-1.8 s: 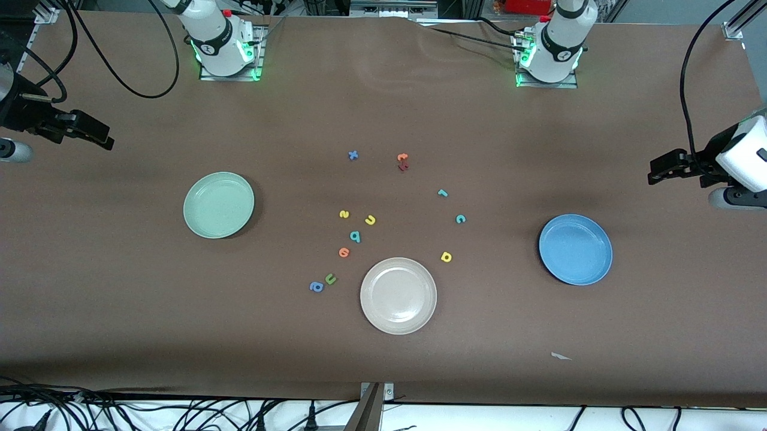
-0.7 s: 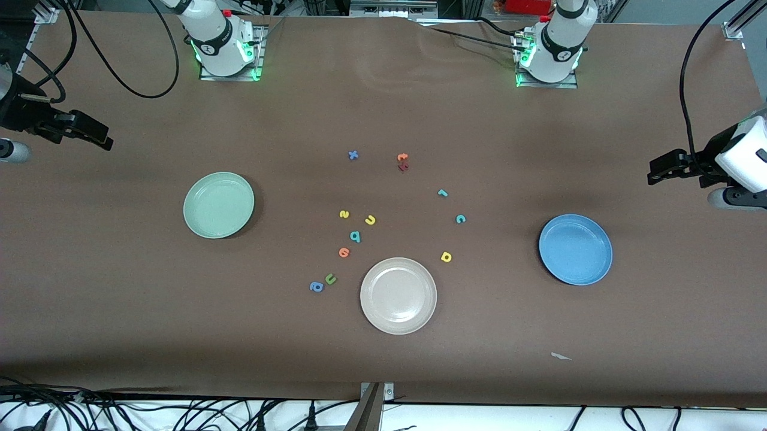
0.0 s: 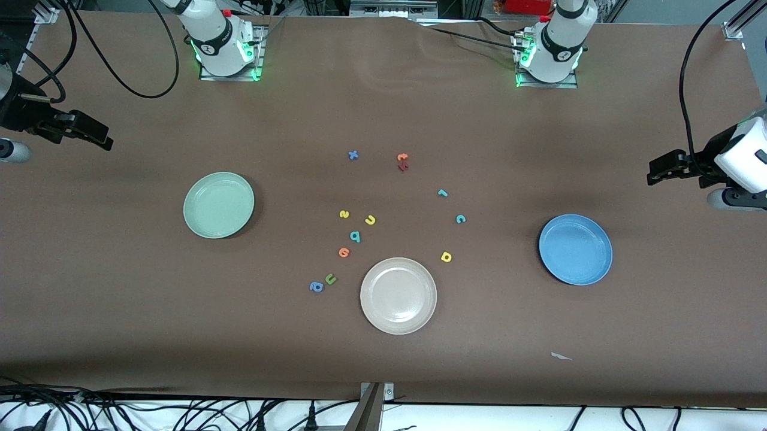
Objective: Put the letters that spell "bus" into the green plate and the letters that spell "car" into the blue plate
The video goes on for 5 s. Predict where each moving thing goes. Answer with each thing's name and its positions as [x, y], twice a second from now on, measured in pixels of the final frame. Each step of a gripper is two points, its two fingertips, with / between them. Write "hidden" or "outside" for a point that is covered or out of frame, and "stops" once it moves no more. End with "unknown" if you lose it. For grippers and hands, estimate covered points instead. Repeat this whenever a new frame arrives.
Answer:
robot's left gripper: [650, 181]/[698, 184] [650, 181]/[698, 184] [650, 181]/[697, 184] [650, 181]/[697, 184] [649, 182]/[697, 184] [649, 182]/[696, 184] [649, 182]/[696, 184] [631, 184]/[677, 187] [518, 216]/[557, 217] [445, 228]/[478, 225] [442, 222]/[472, 219]
robot's right gripper: [63, 140]/[109, 146] [63, 140]/[109, 146] [63, 140]/[109, 146] [63, 140]/[109, 146] [63, 140]/[109, 146] [63, 140]/[109, 146] [64, 140]/[109, 146] [97, 146]/[142, 149] [211, 187]/[251, 188] [293, 204]/[325, 212] [329, 214]/[351, 220]

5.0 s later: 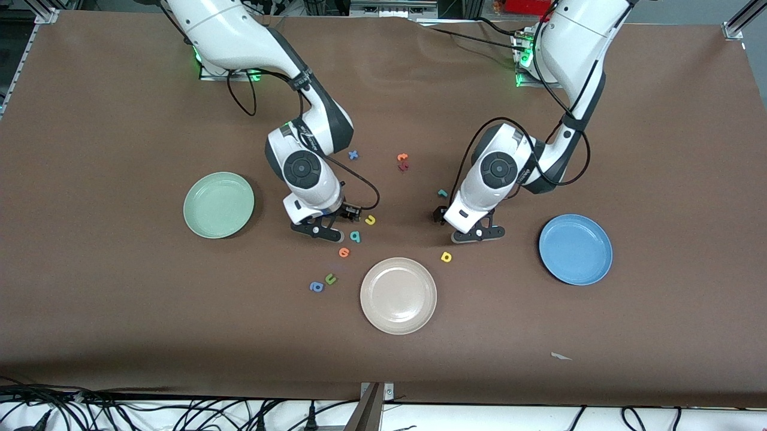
robot's left gripper: [442, 223]/[472, 220] [446, 221]/[472, 219] [451, 221]/[467, 219] [455, 221]/[463, 220] [460, 222]/[469, 221] [523, 239]/[533, 240] [566, 249]/[581, 252] [489, 252]/[521, 254] [440, 259]/[471, 258] [438, 261]/[464, 261] [442, 261]/[457, 261]
robot's right gripper: [328, 213]/[351, 219] [331, 215]/[350, 219] [340, 214]/[348, 216] [308, 217]/[317, 219] [223, 212]/[233, 212] [216, 207]/[231, 206] [231, 203]/[256, 203] [306, 205]/[329, 211] [351, 218]/[368, 229] [362, 219]/[377, 231] [366, 216]/[379, 226]

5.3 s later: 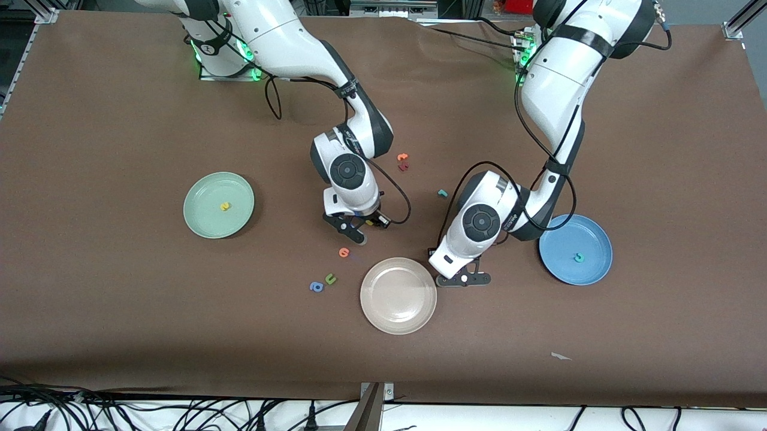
yellow letter u: [370, 220] [368, 221] hidden hidden hidden hidden hidden [207, 196] stops
robot's left gripper: [442, 261]/[453, 260] [442, 261]/[453, 260] [456, 258]/[466, 257] [528, 262]/[539, 263] [562, 258]/[581, 267] [479, 247]/[511, 251] [443, 213]/[473, 210] [430, 196]/[455, 191] [435, 194]/[451, 189] [435, 196]/[450, 188] [435, 195]/[445, 188]
robot's right gripper: [367, 217]/[378, 224] [366, 219]/[373, 223] [318, 218]/[327, 222] [230, 207]/[239, 208] [201, 196]/[211, 197] [197, 198]/[231, 200] [268, 205]/[300, 216] [324, 227]/[356, 230] [335, 240]/[364, 235] [345, 238]/[363, 234] [348, 239]/[357, 237]

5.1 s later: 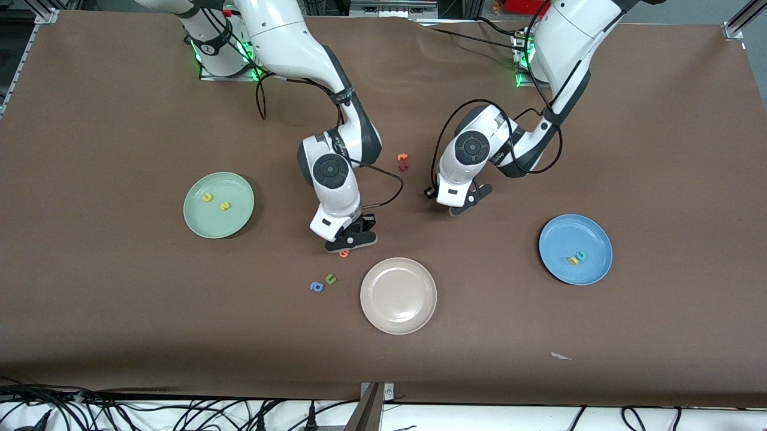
robot's left gripper: [435, 194]/[443, 188] [436, 193]/[441, 190] [437, 194]/[442, 191] [442, 206]/[447, 203] [490, 228]/[497, 225] [551, 244]/[558, 242] [559, 248]/[583, 244] [572, 250]/[607, 249] [608, 220]/[648, 221] [630, 171]/[676, 171] [644, 170]/[691, 171]
robot's right gripper: [348, 238]/[357, 237] [315, 238]/[324, 236] [235, 225]/[245, 223] [213, 195]/[222, 194] [210, 187]/[227, 185] [204, 206]/[238, 205] [171, 205]/[212, 203] [104, 191]/[153, 194] [104, 176]/[149, 177] [88, 159]/[134, 159] [71, 138]/[118, 143]

